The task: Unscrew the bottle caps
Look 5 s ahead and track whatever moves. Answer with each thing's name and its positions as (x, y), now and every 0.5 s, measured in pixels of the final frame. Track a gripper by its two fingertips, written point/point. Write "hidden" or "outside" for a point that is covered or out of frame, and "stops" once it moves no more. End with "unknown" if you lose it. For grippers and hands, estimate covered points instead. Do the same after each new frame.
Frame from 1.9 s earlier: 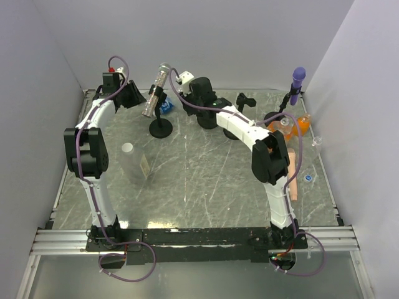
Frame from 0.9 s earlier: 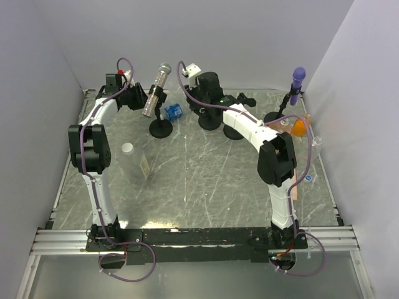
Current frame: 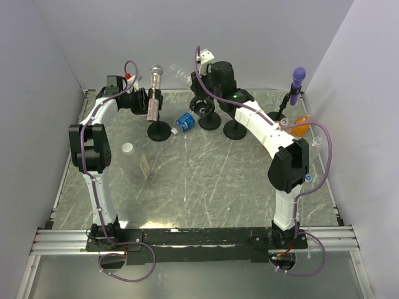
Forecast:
clear plastic bottle: (183, 75) (183, 75) (185, 76) (192, 80) (197, 93) (199, 120) (200, 141) (200, 150) (200, 157) (204, 148) (209, 144)
white and blue bottle cap: hidden hidden hidden hidden (221, 96) (223, 117) (221, 133) (220, 141) (219, 146) (224, 138) (228, 136)
slim clear bottle with white cap: hidden hidden hidden hidden hidden hidden (99, 136) (102, 145) (104, 151) (100, 151) (97, 150)
bottle with blue label: (185, 122) (181, 118) (180, 116) (181, 118) stops
robot's left gripper: (154, 113)/(158, 111) (145, 106)/(149, 104) (140, 106)/(145, 104) (114, 105)/(119, 103) (99, 121)/(106, 118) (102, 139)/(109, 135) (103, 150)/(110, 146) (107, 144)/(114, 141) (102, 153)/(117, 145) (102, 105)/(124, 100) (171, 124)/(187, 133)
robot's right gripper: (192, 87)/(199, 84) (192, 88)/(199, 85) (194, 88)/(201, 84) (205, 82)/(212, 78) (219, 105)/(223, 97) (225, 133)/(225, 124) (221, 139)/(221, 131) (220, 148)/(220, 141) (220, 153)/(220, 146) (224, 153)/(225, 146) (232, 143)/(233, 136)

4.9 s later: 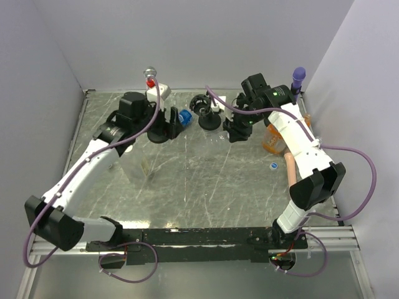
clear plastic bottle: (209, 143) (204, 149) (198, 155) (196, 155) (198, 160) (199, 162) (200, 164) (201, 172) (202, 173) (205, 172) (208, 172)
white and blue bottle cap: (229, 135) (225, 143) (220, 148) (219, 149) (218, 152) (219, 152) (221, 154) (222, 164) (223, 165) (225, 162) (228, 160)
robot's left gripper: (166, 120)/(183, 128) (192, 137)/(201, 155) (198, 150)/(204, 171) (198, 160)/(200, 169) (195, 167)/(199, 176) (199, 169)/(204, 178) (200, 168)/(205, 177) (202, 177)/(205, 187) (201, 177)/(203, 188) (202, 173)/(206, 184) (204, 171)/(210, 181)
robot's right gripper: (231, 141)/(232, 134) (229, 145)/(230, 139) (219, 155)/(219, 150) (217, 156)/(217, 151) (229, 149)/(233, 141) (220, 157)/(223, 154) (219, 156)/(221, 155) (223, 169)/(221, 163) (224, 177)/(221, 162) (232, 164)/(233, 149) (229, 162)/(234, 158)

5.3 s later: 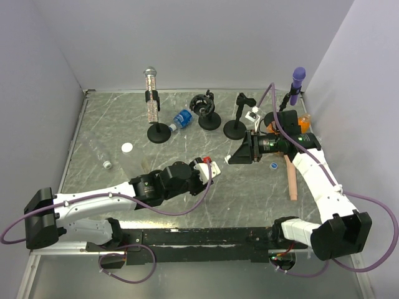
clear plastic bottle: (208, 172) (207, 177) (207, 180) (209, 176) (210, 173) (211, 174) (207, 177) (203, 177) (206, 177) (210, 175) (210, 175)
white and blue bottle cap: (228, 159) (228, 167) (228, 173) (229, 166) (229, 160) (229, 160) (228, 166) (224, 168) (227, 167) (230, 163) (231, 163)
robot's left gripper: (204, 170)/(210, 180) (204, 172)/(209, 183) (204, 182)/(206, 193) (205, 176)/(210, 187) (205, 170)/(211, 181) (205, 171)/(212, 181) (206, 176)/(211, 186) (204, 187)/(205, 197) (202, 178)/(206, 189) (206, 173)/(211, 183) (206, 171)/(212, 181)
robot's right gripper: (228, 161)/(231, 159) (229, 167)/(230, 162) (230, 178)/(228, 169) (234, 164)/(240, 151) (231, 162)/(236, 160) (229, 162)/(232, 161) (229, 169)/(229, 165) (228, 182)/(226, 172) (232, 165)/(235, 152) (230, 163)/(235, 159) (231, 161)/(233, 160)

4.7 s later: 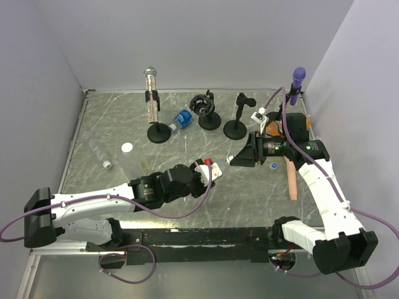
white and blue bottle cap: (231, 159) (231, 165) (232, 172) (230, 173) (227, 163) (228, 159) (229, 157) (231, 158) (233, 158) (234, 159) (237, 159)
robot's left gripper: (206, 171)/(212, 182) (207, 172)/(213, 183) (209, 186)/(211, 197) (207, 185)/(209, 196) (202, 177)/(206, 188) (201, 173)/(207, 183) (204, 170)/(210, 180) (207, 169)/(213, 179) (207, 169)/(214, 180) (208, 169)/(214, 179) (211, 169)/(217, 179)
robot's right gripper: (230, 162)/(235, 160) (231, 163)/(233, 161) (234, 180)/(232, 172) (233, 182)/(231, 171) (237, 173)/(241, 150) (239, 164)/(244, 151) (239, 159)/(244, 152) (239, 161)/(244, 154) (239, 163)/(244, 157) (239, 164)/(244, 159) (238, 160)/(242, 158)

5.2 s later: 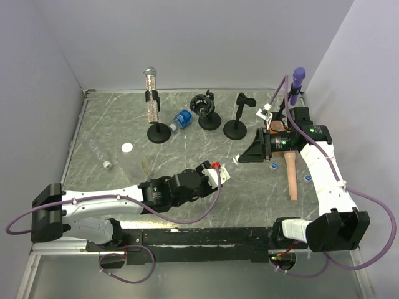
clear plastic bottle: (218, 174) (217, 173) (212, 181) (212, 180) (209, 173) (209, 172) (210, 172) (211, 173) (200, 178) (195, 175) (199, 178)
white and blue bottle cap: (238, 159) (238, 161) (234, 174) (234, 174) (230, 164) (231, 161) (234, 161) (237, 160) (243, 166) hidden hidden
robot's left gripper: (212, 169)/(218, 180) (214, 171)/(219, 182) (210, 187)/(212, 198) (209, 184)/(211, 195) (206, 177)/(210, 188) (204, 170)/(210, 180) (207, 170)/(212, 180) (207, 173)/(212, 183) (195, 180)/(200, 191) (195, 176)/(201, 186) (198, 178)/(204, 188)
robot's right gripper: (238, 160)/(240, 158) (239, 162)/(240, 159) (238, 184)/(237, 175) (236, 182)/(235, 169) (239, 174)/(243, 154) (231, 160)/(237, 156) (231, 159)/(235, 157) (235, 163)/(236, 158) (246, 174)/(248, 167) (263, 190)/(267, 186) (261, 188)/(271, 178)

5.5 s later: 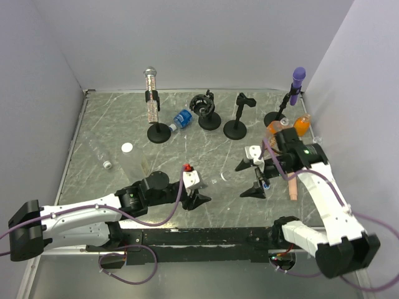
clear plastic bottle: (205, 184) (212, 184) (214, 184) (233, 170) (253, 156) (273, 141) stops
robot's left gripper: (207, 187)/(211, 198) (215, 188)/(218, 199) (216, 188)/(219, 199) (201, 169)/(212, 190) (178, 162)/(195, 178) (176, 163)/(193, 178) (175, 163)/(192, 178) (175, 163)/(192, 178) (176, 164)/(193, 179) (169, 148)/(189, 156) (173, 136)/(193, 143)
robot's right gripper: (240, 194)/(236, 170) (229, 198)/(220, 177) (225, 192)/(220, 178) (231, 176)/(231, 163) (266, 145)/(275, 137) (267, 148)/(276, 140) (268, 147)/(278, 140) (269, 144)/(283, 134) (269, 141)/(283, 131) (274, 136)/(292, 122) (251, 162)/(262, 143)

